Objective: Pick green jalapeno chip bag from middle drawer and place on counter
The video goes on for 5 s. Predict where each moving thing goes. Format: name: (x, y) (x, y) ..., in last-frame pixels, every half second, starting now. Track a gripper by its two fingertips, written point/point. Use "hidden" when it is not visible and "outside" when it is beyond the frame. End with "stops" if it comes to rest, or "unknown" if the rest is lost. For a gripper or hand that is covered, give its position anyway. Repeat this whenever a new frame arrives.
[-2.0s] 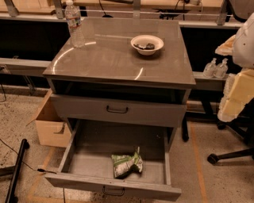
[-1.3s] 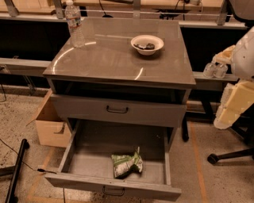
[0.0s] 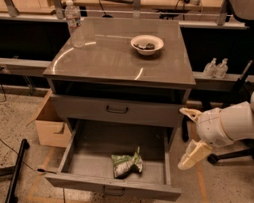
robot gripper: (180, 110)/(181, 167) (178, 114)/(176, 169) (170, 124)/(164, 173) (162, 129)/(155, 173) (154, 135)/(148, 177) (147, 138)/(141, 177) (142, 140)/(137, 176) (141, 140)/(136, 176) (140, 141)/(135, 175) (138, 143)/(133, 173) (133, 149)/(130, 169)

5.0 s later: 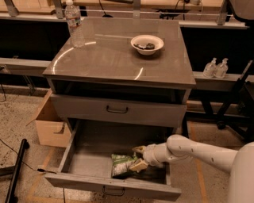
green jalapeno chip bag: (126, 164) (127, 162) (132, 160) (139, 155) (145, 149) (151, 134) (153, 130) (152, 118) (150, 106) (148, 88) (147, 73)
robot gripper: (133, 149)/(130, 169) (133, 153)/(131, 164) (137, 155)/(137, 159) (144, 150)/(145, 155) (152, 144)/(153, 149) (161, 129)/(162, 136) (164, 124)/(165, 132) (163, 113)/(164, 121) (162, 101)/(163, 109) (160, 82)/(161, 91) (158, 66)/(159, 74)

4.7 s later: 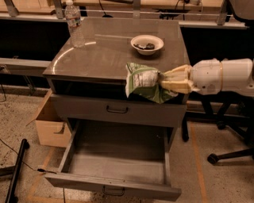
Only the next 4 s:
green jalapeno chip bag: (148, 82) (146, 68) (141, 59) (135, 56) (130, 54) (127, 60) (130, 66) (134, 69) (135, 69)
robot gripper: (160, 76)/(161, 84) (157, 61)/(157, 69) (151, 52)/(151, 60) (144, 49)/(145, 56) (139, 47)/(139, 54) (138, 46)/(134, 58) (147, 40)/(138, 67) (164, 35)/(150, 74) (183, 34)/(166, 74)

